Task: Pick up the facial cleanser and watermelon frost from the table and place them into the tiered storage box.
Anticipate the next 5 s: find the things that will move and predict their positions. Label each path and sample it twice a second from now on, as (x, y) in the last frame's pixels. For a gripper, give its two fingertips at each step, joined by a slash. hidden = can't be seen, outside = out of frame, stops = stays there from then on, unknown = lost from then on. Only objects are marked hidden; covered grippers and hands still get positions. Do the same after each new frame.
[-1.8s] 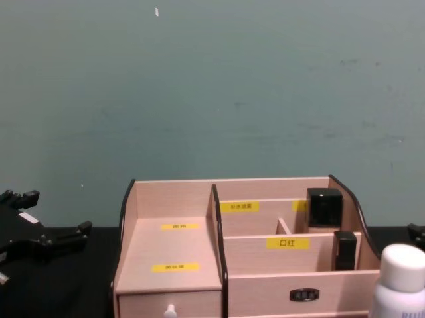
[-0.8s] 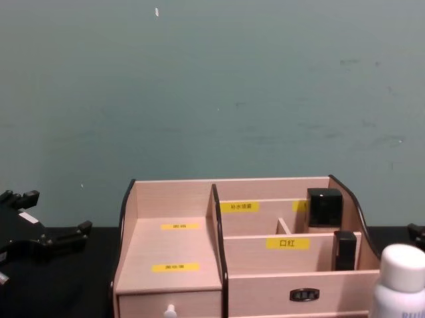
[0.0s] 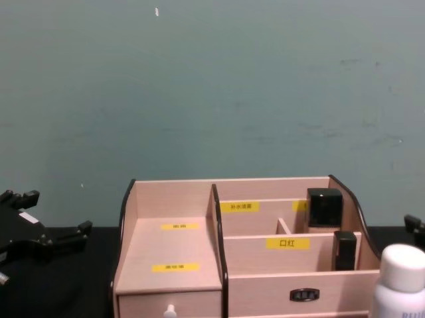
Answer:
white spray bottle: (398, 315) (398, 315) (398, 315) (398, 315) (398, 315) (398, 315) (394, 314) (392, 310) (384, 287) (349, 238) (315, 190)
robot's right gripper: (412, 222)/outside (411, 183)/outside (420, 201)/outside (419, 278)/outside outside outside/(402, 286) (348, 314)/(385, 279) (352, 310)/(381, 283) (352, 274)/(375, 254) (343, 228)/(367, 211) (284, 167)/(308, 152)

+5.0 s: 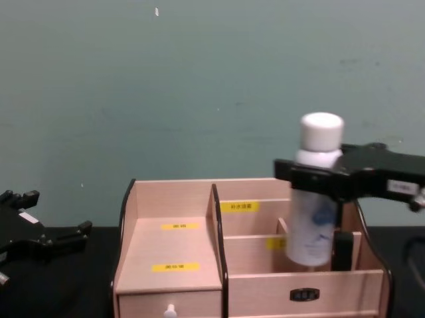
white spray bottle: (315, 190) (264, 177) (261, 169) (258, 166) (253, 183) (254, 203) (256, 212) stops
robot's right gripper: (284, 167)/(308, 152) (231, 156)/(255, 142) (233, 143)/(257, 131) (227, 144)/(250, 132) (223, 161)/(245, 149) (224, 184)/(246, 172) (220, 185)/(250, 169) (225, 144)/(264, 124) (271, 155)/(305, 124) (345, 285)/(353, 236) outside/(330, 307)

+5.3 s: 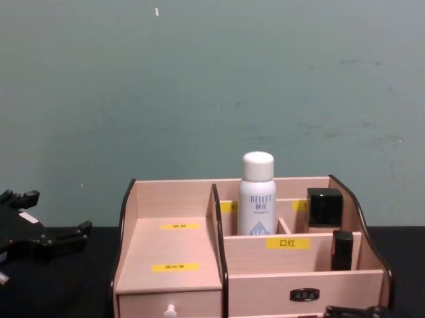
robot's right gripper: outside outside outside outside outside outside outside outside outside outside outside/(260, 280)

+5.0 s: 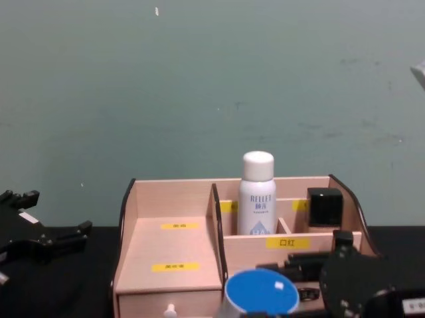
frosted cream jar with blue lid: (254, 315) (240, 265) (201, 238) (188, 238) (174, 238) (165, 238) (168, 237) stops
robot's right gripper: outside/(260, 280) (231, 263)/(252, 226) (186, 231)/(211, 201) (159, 218)/(187, 192) (142, 233)/(172, 207) (144, 234)/(174, 209) (149, 223)/(191, 191) (163, 175)/(208, 146) (305, 145)/(356, 124) (382, 184)/outside (379, 181)/outside

